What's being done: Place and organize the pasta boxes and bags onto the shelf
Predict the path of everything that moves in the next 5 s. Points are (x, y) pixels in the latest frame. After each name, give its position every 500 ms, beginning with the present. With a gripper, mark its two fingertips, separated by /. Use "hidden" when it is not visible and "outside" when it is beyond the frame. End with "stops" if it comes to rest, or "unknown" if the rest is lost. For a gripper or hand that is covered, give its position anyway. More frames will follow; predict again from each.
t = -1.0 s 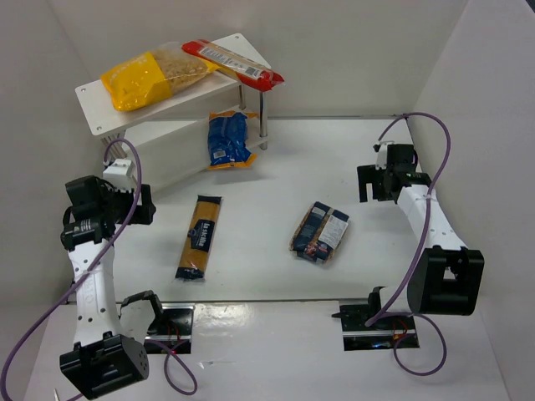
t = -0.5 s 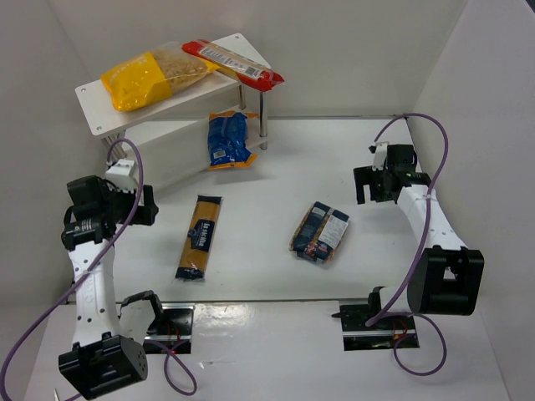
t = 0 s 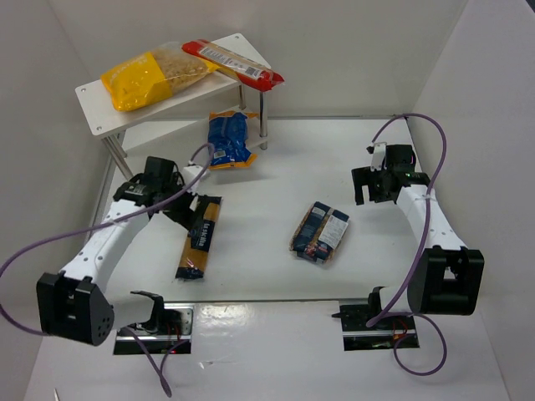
spaghetti bag with dark label: (199, 237) (199, 237) (199, 237) (199, 235) (200, 228) (205, 218) (190, 210) (184, 202) (183, 180) (184, 182) (182, 176)
robot's left gripper: (181, 209)/(202, 224) (186, 214)/(208, 228) (192, 221)/(213, 235) (193, 220)/(214, 233) (208, 220)/(213, 223) (206, 200)/(211, 204) (191, 194)/(196, 197) (189, 193)/(194, 197) (193, 174)/(197, 180) (192, 168)/(195, 173) (183, 159)/(187, 164)

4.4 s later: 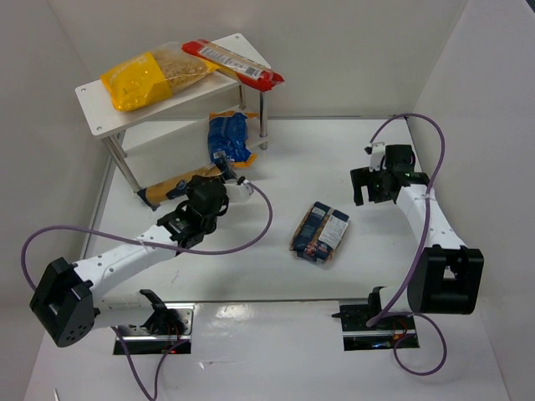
spaghetti bag with dark label: (184, 184) (182, 177) (180, 170) (171, 154) stops
robot's left gripper: (196, 175)/(199, 181) (184, 159)/(187, 164) (189, 159)/(192, 164) (181, 145)/(185, 150) (178, 149)/(181, 154) (173, 144)/(178, 151) (166, 130)/(183, 147) (181, 145)/(201, 165) (176, 185)/(201, 201) (183, 202)/(206, 217) (184, 203)/(206, 218)

